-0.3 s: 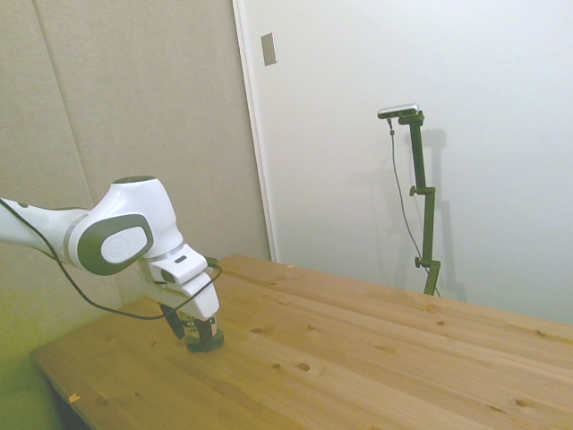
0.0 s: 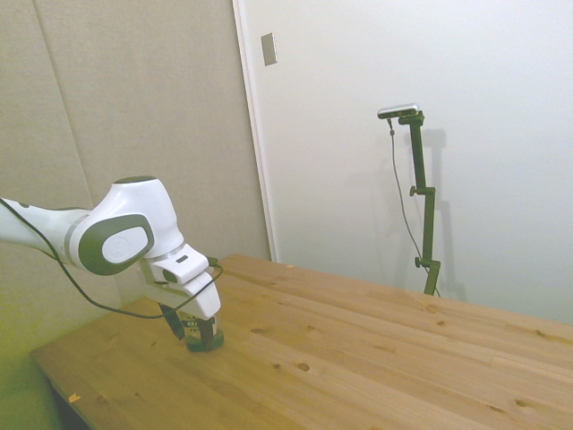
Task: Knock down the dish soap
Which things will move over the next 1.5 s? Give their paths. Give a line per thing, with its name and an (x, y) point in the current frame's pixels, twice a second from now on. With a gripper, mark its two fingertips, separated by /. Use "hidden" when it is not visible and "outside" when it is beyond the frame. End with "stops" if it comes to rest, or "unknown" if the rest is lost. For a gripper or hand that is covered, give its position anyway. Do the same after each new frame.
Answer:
gripper: (208, 345)/(183, 334) (204, 322)/(177, 316) (198, 311)/(181, 309) (194, 301)/(192, 300)

